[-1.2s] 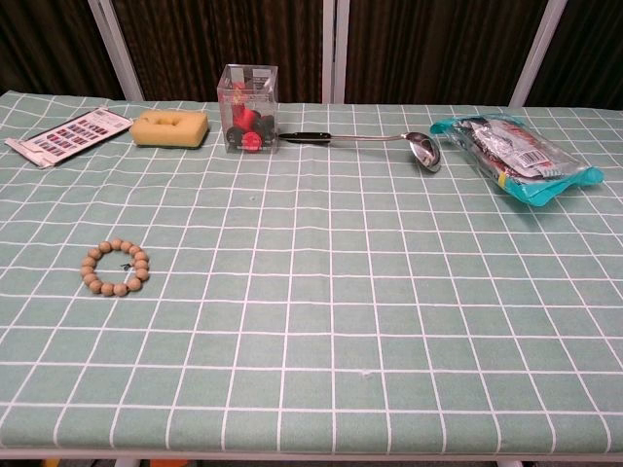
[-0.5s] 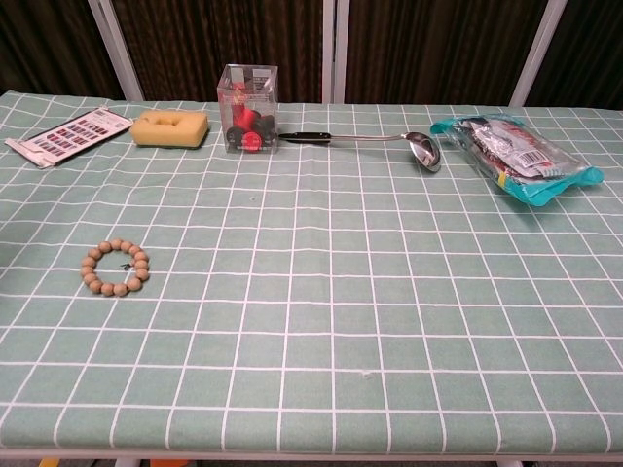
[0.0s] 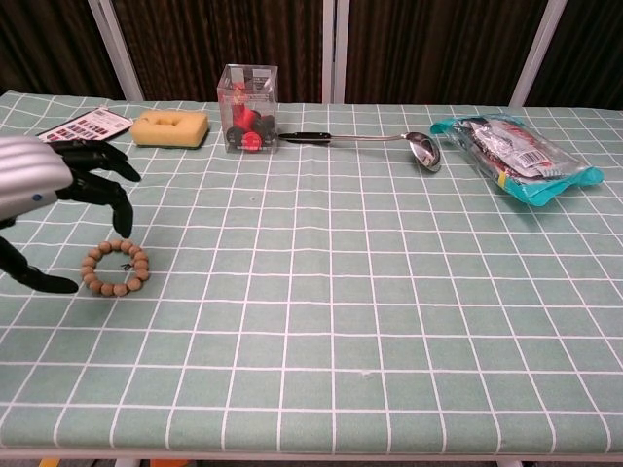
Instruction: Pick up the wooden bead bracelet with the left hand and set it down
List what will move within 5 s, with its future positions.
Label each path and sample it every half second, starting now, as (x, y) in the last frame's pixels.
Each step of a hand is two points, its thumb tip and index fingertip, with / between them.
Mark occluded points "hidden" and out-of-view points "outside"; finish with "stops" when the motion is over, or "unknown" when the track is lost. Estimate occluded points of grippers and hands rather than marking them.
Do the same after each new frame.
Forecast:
wooden bead bracelet: (115, 268) (115, 268) (115, 268) (118, 266) (123, 262) (130, 243) (144, 175) (146, 143) (137, 150) (123, 154) (124, 162)
left robot hand: (77, 288)/(126, 235) (98, 294)/(129, 262) (93, 294)/(113, 270) (97, 291)/(107, 277) (108, 280)/(109, 269) (119, 250)/(115, 241) (124, 158)/(129, 155) (122, 104)/(129, 120) (128, 110)/(127, 123) (126, 107)/(111, 132) (115, 109)/(110, 148)

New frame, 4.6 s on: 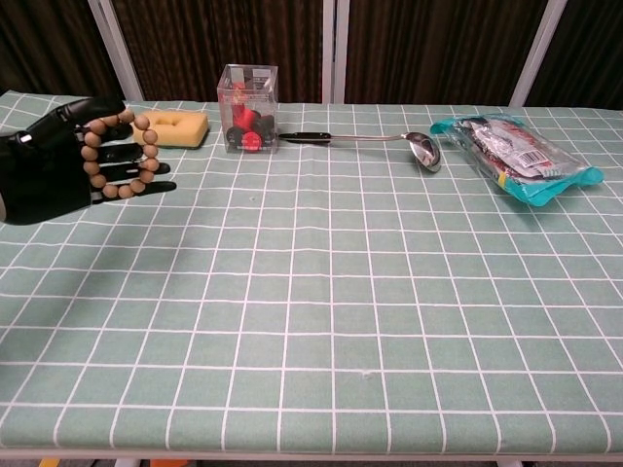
wooden bead bracelet: (120, 154) (125, 165) (131, 174) (136, 179) (139, 182) (145, 183) (162, 181) (172, 171) (173, 175) (178, 196) (199, 233)
left robot hand: (125, 106)/(107, 133) (113, 109)/(110, 151) (107, 114)/(114, 166) (126, 125)/(119, 170) (137, 138)/(123, 174) (138, 141)/(131, 175) (147, 148)/(157, 171) (135, 150)/(176, 158) (132, 149)/(172, 161) (142, 149)/(164, 172) outside

